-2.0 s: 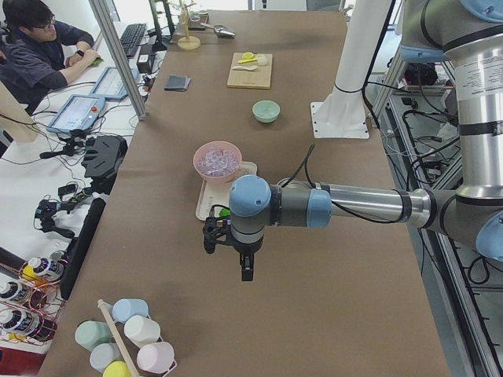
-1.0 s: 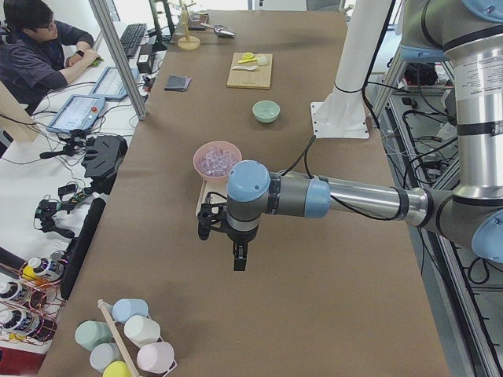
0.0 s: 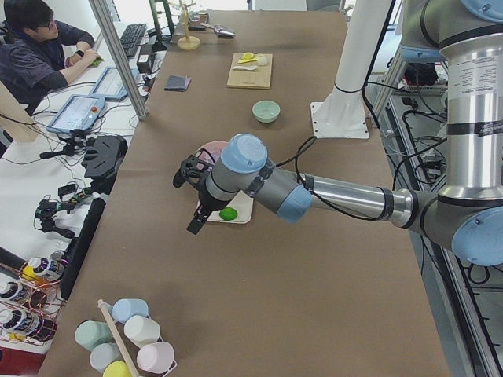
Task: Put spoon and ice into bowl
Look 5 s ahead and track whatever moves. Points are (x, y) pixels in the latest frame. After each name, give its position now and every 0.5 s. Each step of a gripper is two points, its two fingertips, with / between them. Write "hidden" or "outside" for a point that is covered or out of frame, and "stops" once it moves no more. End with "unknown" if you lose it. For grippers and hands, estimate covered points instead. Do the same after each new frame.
robot's left gripper: (192, 230)/(207, 205) (191, 190)/(209, 172) (202, 175)/(217, 157) (206, 173)/(221, 159) (210, 171)/(223, 161) (216, 169)/(227, 161) (219, 169)/(230, 163) (219, 173)/(230, 167) (218, 175)/(229, 169) stops
robot's right gripper: (248, 3)/outside (244, 17)/(237, 11) (243, 35)/(239, 28) (245, 44)/(242, 36) (245, 47)/(242, 38) stops

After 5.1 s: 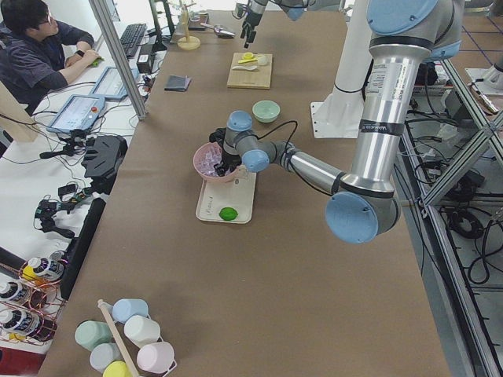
clear ice cube: (218, 172) (218, 161) (217, 146) (231, 134) (252, 123) (265, 116) stops
robot's left gripper: (221, 177)/(230, 173) (225, 175)/(230, 172) (223, 154)/(227, 151) (234, 121)/(236, 117) (256, 113)/(258, 109) (265, 113)/(267, 110) (265, 116)/(269, 108) (257, 106)/(265, 91) (228, 120)/(238, 106) (189, 176)/(206, 162) (188, 282)/(205, 255)
robot's right gripper: (246, 48)/(242, 39) (246, 49)/(243, 40) (246, 49)/(243, 40) (246, 50)/(243, 41) (246, 50)/(243, 41) (246, 50)/(243, 41) (246, 50)/(243, 41) (246, 51)/(243, 41) (247, 54)/(245, 45) (248, 57)/(246, 48) (248, 60)/(246, 50)

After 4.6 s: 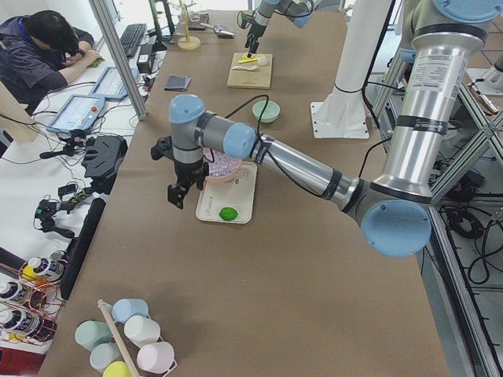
white spoon: (245, 68) (245, 68) (245, 68) (245, 68) (245, 68) (245, 68) (245, 68) (244, 68) (246, 72) (252, 81) (258, 89)
robot's left gripper: (182, 201)/(200, 185) (196, 300)/(211, 270) (207, 315)/(219, 282) (206, 313)/(219, 281) stops
robot's right gripper: (249, 58)/(247, 49) (248, 60)/(246, 51) (245, 67)/(244, 57) (241, 72)/(241, 63) (242, 72)/(242, 65) (241, 71)/(242, 66) (241, 71)/(242, 67) (241, 70)/(241, 69) (238, 71)/(239, 70) (240, 81)/(241, 79) (251, 91)/(252, 90)

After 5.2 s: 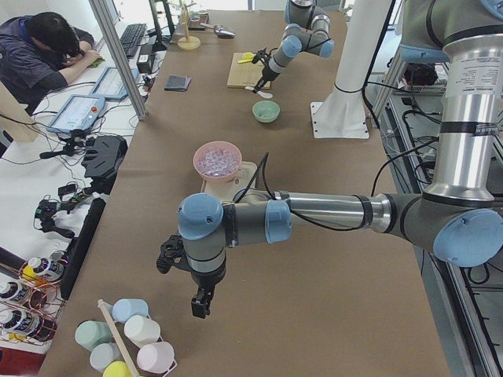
white spoon: (260, 93) (261, 99) (262, 105) stops
robot's left gripper: (206, 312)/(218, 279) (207, 313)/(219, 280) (207, 313)/(220, 281) (207, 313)/(219, 281) (220, 321)/(230, 288) (223, 297)/(226, 265) (219, 283)/(222, 253) (218, 282)/(221, 252) (216, 281)/(219, 251) (216, 280)/(219, 250) (213, 276)/(218, 247)
robot's right gripper: (254, 93)/(255, 91) (257, 97)/(258, 95) (258, 100)/(259, 98) (255, 100)/(261, 91) (247, 89)/(253, 78) (238, 63)/(240, 52) (237, 38)/(234, 27) (244, 21)/(241, 12) (256, 16)/(253, 9) (263, 14)/(262, 7) (263, 9)/(262, 2)

